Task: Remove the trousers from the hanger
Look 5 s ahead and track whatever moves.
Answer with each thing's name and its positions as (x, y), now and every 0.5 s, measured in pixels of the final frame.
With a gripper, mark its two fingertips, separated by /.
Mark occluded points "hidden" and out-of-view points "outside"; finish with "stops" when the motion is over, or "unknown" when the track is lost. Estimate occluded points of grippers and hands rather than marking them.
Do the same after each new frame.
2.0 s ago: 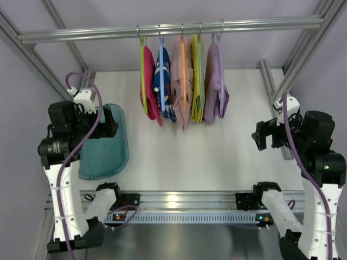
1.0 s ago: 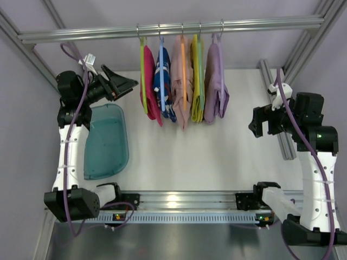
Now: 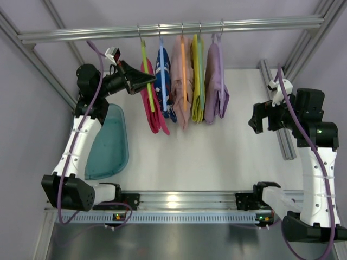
lime green hanger: (147, 73) (147, 69) (143, 76) (139, 83) (136, 93) (135, 98) (132, 94) (133, 100) (133, 103) (133, 104) (133, 98)
magenta trousers: (152, 99) (156, 110) (152, 106) (148, 103) (142, 104) (139, 105) (136, 99) (142, 108) (142, 112) (144, 114) (144, 109)
robot's left gripper: (156, 78)/(156, 77) (156, 68)/(155, 66) (154, 62)/(154, 61) (151, 95)/(151, 94) (148, 111)/(149, 111) (147, 117)/(148, 117) (146, 118)/(147, 118) (117, 110)/(130, 119) (121, 130)/(137, 142) (126, 119)/(142, 130) (128, 114)/(138, 119)
robot's right gripper: (250, 122)/(271, 116) (251, 122)/(271, 116) (248, 117)/(268, 111) (235, 85)/(250, 81) (166, 74)/(177, 68) (131, 82)/(143, 80) (121, 96)/(123, 96) (122, 101)/(122, 101) (122, 98)/(122, 98) (122, 97)/(122, 98) (123, 93)/(123, 93)

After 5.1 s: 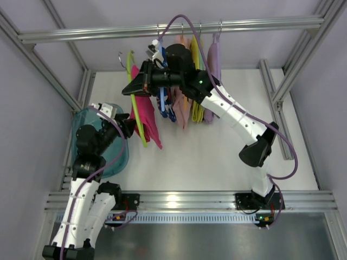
lime green hanger: (133, 97) (133, 95) (135, 98) (136, 96) (135, 100) (136, 108) (137, 117) (136, 114) (137, 106) (165, 90) (220, 72)
magenta trousers: (144, 108) (141, 105) (135, 107) (132, 104) (102, 98) (56, 120) (77, 148) (97, 151) (100, 149) stops
robot's left gripper: (129, 114)/(137, 118) (132, 110)/(132, 110) (123, 106)/(123, 106) (114, 89)/(114, 89) (80, 70)/(81, 70) (26, 98)/(26, 98) (51, 132)/(52, 132) (82, 133)/(84, 133) (79, 124)/(99, 119) (75, 105)/(99, 100) (97, 94)/(119, 99)
robot's right gripper: (122, 92)/(123, 92) (121, 90)/(122, 90) (125, 92)/(125, 92) (127, 92)/(127, 93) (128, 99)/(128, 99) (127, 112)/(127, 112) (129, 125)/(129, 125) (131, 125)/(131, 125) (129, 119)/(129, 119) (154, 118)/(154, 118) (216, 106)/(216, 105)

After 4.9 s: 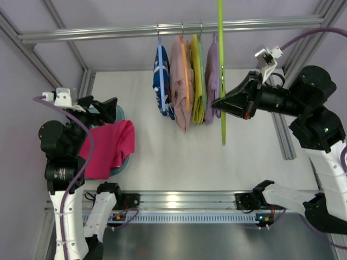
lime green hanger: (222, 69) (206, 90) (157, 118) (141, 103) (125, 101) (115, 102) (110, 99) (112, 100) (154, 81) (246, 68) (252, 99)
robot's left gripper: (93, 96)/(115, 98) (117, 78)/(134, 100) (113, 87)/(131, 111) (110, 94)/(118, 98) (108, 84)/(108, 82) (109, 82)/(109, 82) (106, 73)/(106, 72) (102, 70)/(101, 70) (98, 71)/(100, 67) (95, 72)/(108, 75) (98, 73)/(110, 76)
robot's right gripper: (211, 103)/(211, 103) (210, 125)/(210, 125) (165, 143)/(165, 143) (148, 128)/(148, 128) (134, 135)/(134, 135) (128, 139)/(127, 138) (143, 148)/(142, 139) (139, 143)/(139, 143) (171, 132)/(171, 132) (230, 120)/(230, 120) (240, 141)/(240, 141)

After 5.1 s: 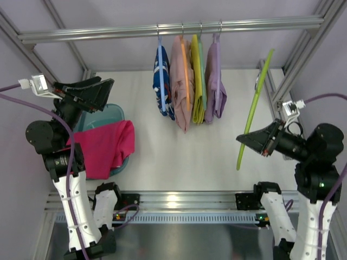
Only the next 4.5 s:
lime green hanger: (254, 107) (245, 93) (254, 66) (259, 64) (274, 65) (290, 66) (281, 62) (283, 55) (284, 59) (287, 63)
robot's left gripper: (99, 76)/(111, 79) (99, 80)/(113, 84) (99, 80)/(113, 84) (98, 80)/(112, 83) (98, 80)/(112, 82) (100, 82)/(113, 84) (105, 95)/(119, 92) (104, 109)/(121, 106) (93, 123)/(114, 123) (87, 129)/(110, 130)
robot's right gripper: (238, 134)/(238, 134) (234, 97)/(234, 98) (249, 68)/(249, 68) (253, 59)/(253, 59) (274, 63)/(274, 63) (290, 58)/(285, 72) (289, 67)/(286, 86) (300, 73)/(311, 86) (236, 107)/(250, 102) (231, 139)/(246, 127)

